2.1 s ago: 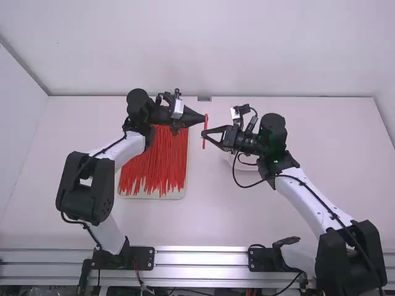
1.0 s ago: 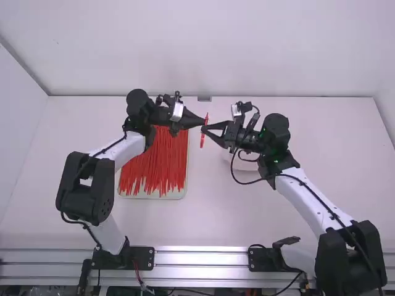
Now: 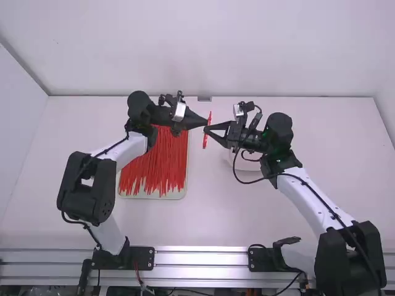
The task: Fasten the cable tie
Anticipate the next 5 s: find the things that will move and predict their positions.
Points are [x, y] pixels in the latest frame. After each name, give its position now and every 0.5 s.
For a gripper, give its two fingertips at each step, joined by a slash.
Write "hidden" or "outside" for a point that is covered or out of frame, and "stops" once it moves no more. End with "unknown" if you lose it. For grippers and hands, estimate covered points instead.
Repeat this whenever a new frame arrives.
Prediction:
red cable tie: [207, 131] [210, 133] [211, 131] [213, 131] [214, 131] [210, 133] [210, 139] [212, 142] stops
robot's left gripper: [210, 123]/[210, 123] [214, 124]/[214, 124] [214, 124]/[214, 124] [215, 124]/[215, 124] [215, 124]/[215, 124] [214, 127]/[214, 127] [211, 130]/[211, 130] [217, 136]/[217, 136] stops
robot's right gripper: [206, 128]/[206, 128] [207, 127]/[207, 127] [209, 126]/[209, 126] [212, 124]/[212, 124] [209, 121]/[209, 122] [212, 118]/[211, 126] [217, 116]/[216, 127] [218, 117]/[217, 124] [217, 119]/[217, 123] stops

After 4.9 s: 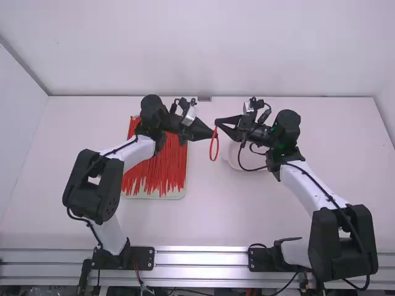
red cable tie: [214, 144] [214, 143] [215, 135] [216, 124] [216, 117] [210, 120] [205, 124] [204, 123] [207, 122] [212, 121] [215, 117]
robot's left gripper: [217, 136]/[217, 136] [217, 137]/[217, 137] [218, 134]/[218, 134] [216, 138]/[216, 138] [202, 124]/[202, 124] [202, 110]/[200, 123] [208, 115]/[207, 123] [208, 118]/[208, 118] [209, 118]/[209, 118] [215, 126]/[215, 126] [214, 133]/[214, 133]
robot's right gripper: [216, 120]/[216, 120] [218, 121]/[218, 121] [217, 111]/[217, 111] [221, 90]/[221, 90] [219, 94]/[219, 94] [206, 101]/[206, 101] [204, 102]/[204, 102] [204, 100]/[204, 100] [209, 97]/[209, 97] [218, 94]/[218, 94] [225, 90]/[225, 90]

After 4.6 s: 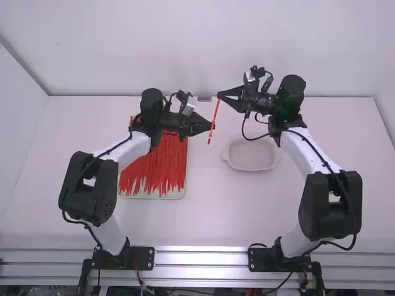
red cable tie: [214, 121] [216, 116] [218, 111] [215, 102] [210, 93] [211, 89] [212, 91] [239, 108] [247, 128] [252, 140] [252, 146]
robot's left gripper: [215, 127]/[215, 127] [214, 135]/[214, 135] [214, 136]/[214, 136] [212, 124]/[212, 124] [208, 114]/[208, 114] [211, 113]/[211, 113] [209, 104]/[210, 119] [197, 116]/[203, 121] [190, 133]/[200, 137] [185, 136]/[197, 139] [185, 134]/[197, 138]
robot's right gripper: [219, 93]/[219, 93] [225, 89]/[225, 89] [228, 75]/[228, 75] [228, 73]/[228, 85] [210, 95]/[212, 103] [204, 101]/[205, 104] [206, 103]/[206, 103] [231, 118]/[231, 118] [239, 138]/[239, 138] [246, 149]/[246, 149] [243, 147]/[256, 150]

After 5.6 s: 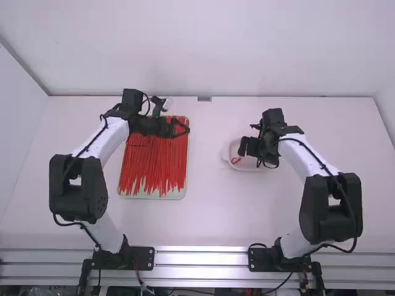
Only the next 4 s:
robot's left gripper: [177, 130]/[190, 131] [175, 133]/[188, 133] [165, 125]/[178, 127] [153, 124]/[164, 127] [139, 141]/[143, 141] [132, 165]/[132, 165] [134, 180]/[134, 180] [131, 173]/[131, 173] [128, 169]/[128, 169]
robot's right gripper: [239, 152]/[262, 157] [236, 150]/[262, 152] [260, 144]/[282, 147] [276, 147]/[290, 147] [281, 158]/[285, 158] [279, 176]/[279, 176] [281, 172]/[281, 172] [284, 169]/[284, 169] [284, 169]/[284, 169]

